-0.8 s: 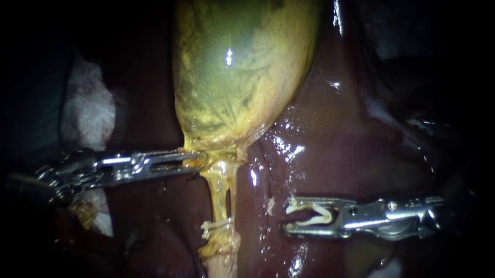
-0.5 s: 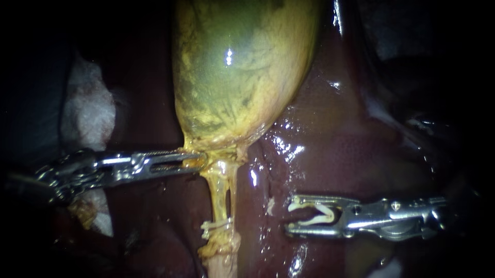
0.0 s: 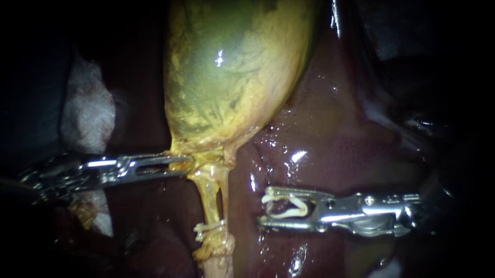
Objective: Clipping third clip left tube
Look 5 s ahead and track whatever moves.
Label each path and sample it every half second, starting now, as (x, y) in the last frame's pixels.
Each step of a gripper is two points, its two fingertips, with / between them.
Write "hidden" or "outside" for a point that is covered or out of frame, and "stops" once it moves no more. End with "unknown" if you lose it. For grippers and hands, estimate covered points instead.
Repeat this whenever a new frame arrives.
white surgical clip: (288, 206) (254, 195) (234, 196) (230, 199) (226, 201) (223, 202) (224, 198) (218, 199) (213, 200) (211, 198) (212, 194)
left gripper: (193, 158)/(193, 171) (179, 164)/(179, 177) (181, 166)/(181, 178) (182, 167)/(182, 179) (183, 167)/(183, 179) (184, 168)/(184, 180) (186, 170)/(186, 182) (191, 171)/(190, 184) (196, 172)/(195, 185) stops
right gripper: (265, 191)/(258, 222) (235, 181)/(224, 208) (218, 182)/(207, 207) (215, 185)/(203, 209) (211, 188)/(199, 212) (209, 190)/(197, 213) (210, 187)/(198, 207) (205, 188)/(191, 206) (199, 189)/(184, 206) (196, 188)/(183, 202) (196, 186)/(185, 198)

